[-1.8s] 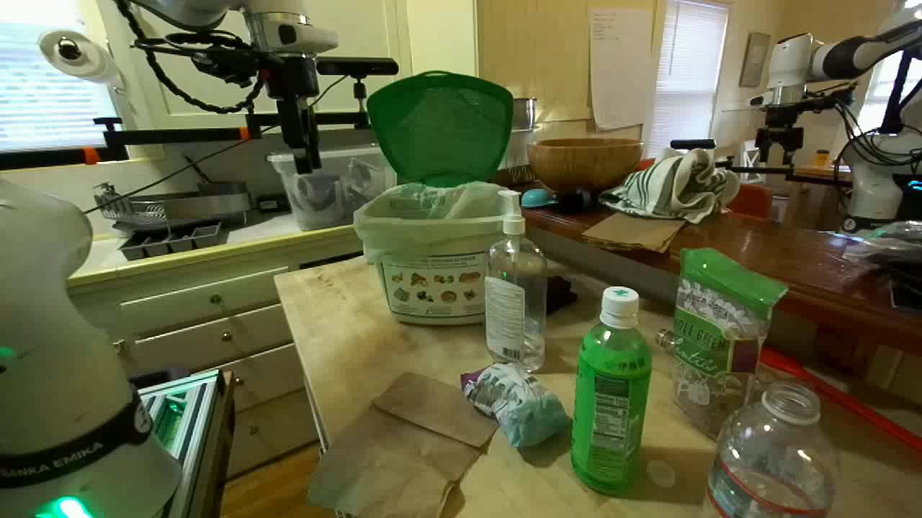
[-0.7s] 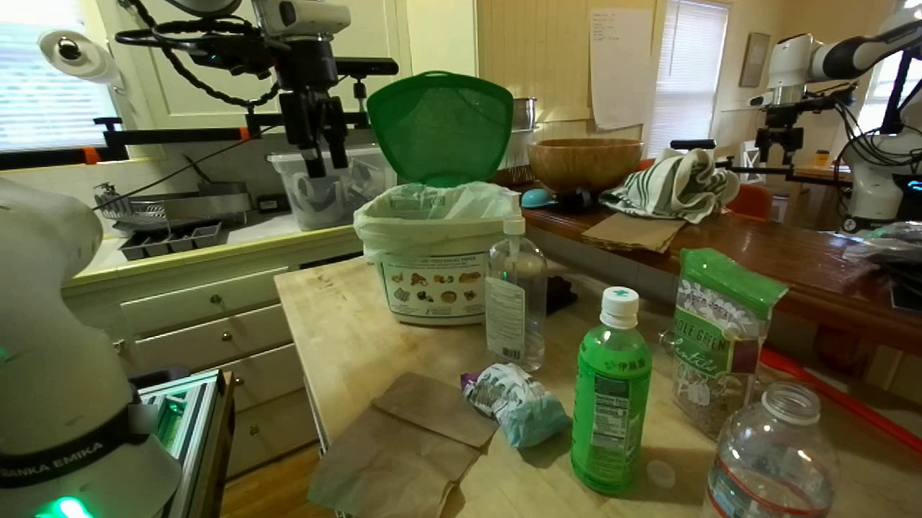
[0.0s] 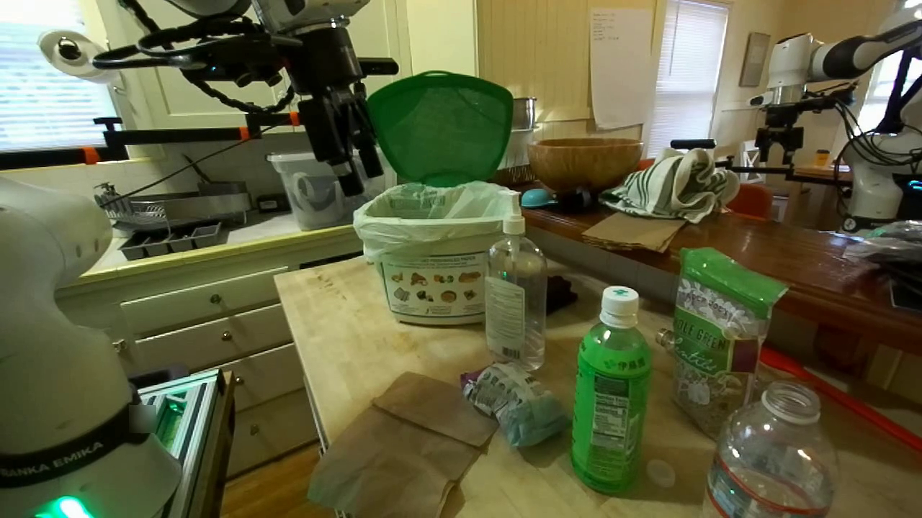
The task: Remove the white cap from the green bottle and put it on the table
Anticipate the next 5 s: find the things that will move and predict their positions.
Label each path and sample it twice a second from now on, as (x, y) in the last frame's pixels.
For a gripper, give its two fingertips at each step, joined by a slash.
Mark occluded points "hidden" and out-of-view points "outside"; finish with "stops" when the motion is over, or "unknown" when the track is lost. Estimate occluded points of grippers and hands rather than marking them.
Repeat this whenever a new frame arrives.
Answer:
gripper: (358, 196)/(377, 179) (359, 191)/(377, 176) (398, 186)/(418, 174) (472, 213)/(469, 193) (518, 241)/(505, 217) (565, 255)/(543, 231) (594, 277)/(568, 249) (613, 293)/(583, 261) (633, 305)/(599, 271) (630, 313)/(610, 290) (652, 302)/(614, 268)

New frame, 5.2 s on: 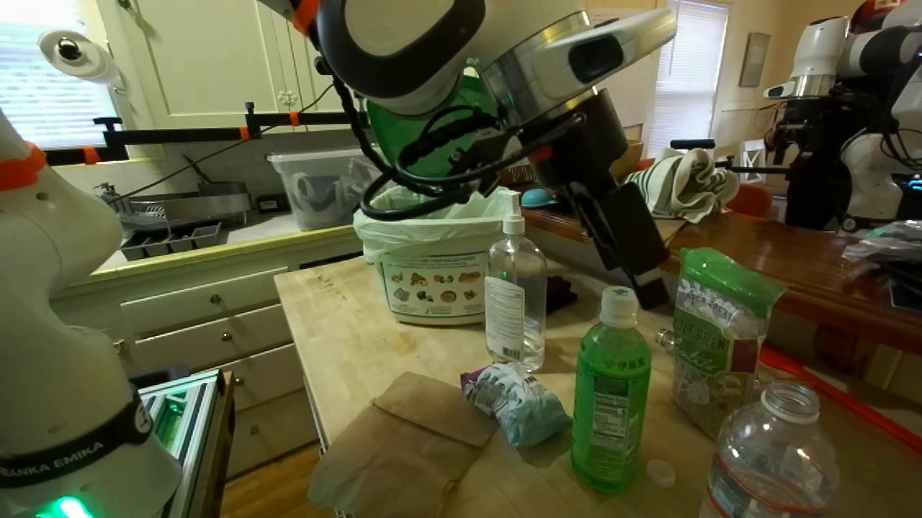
gripper: (656, 304)/(618, 269) (649, 315)/(629, 295) (645, 320)/(630, 304) (652, 319)/(627, 295) (659, 313)/(624, 280) (653, 312)/(628, 289) (649, 309)/(631, 293) (650, 308)/(631, 291) (657, 305)/(619, 272) (648, 312)/(619, 285) (641, 311)/(626, 296)

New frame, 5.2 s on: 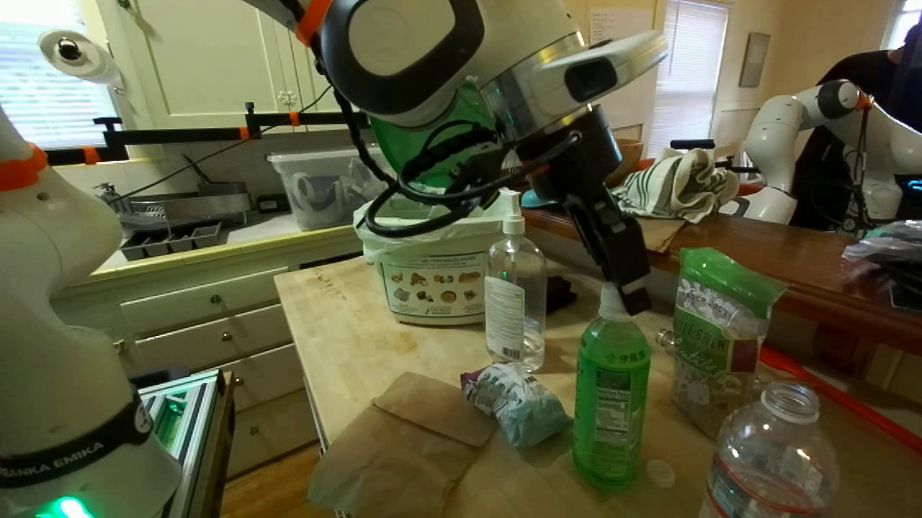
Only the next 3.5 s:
white bottle cap: (617, 295) (614, 295) (523, 386) stops
gripper: (640, 310)/(626, 296) (643, 302)/(628, 289) (642, 306)/(622, 287) (645, 293)/(623, 274) (623, 252)/(604, 238) (559, 222)/(538, 205) (527, 207)/(511, 192) (527, 208)/(511, 192)

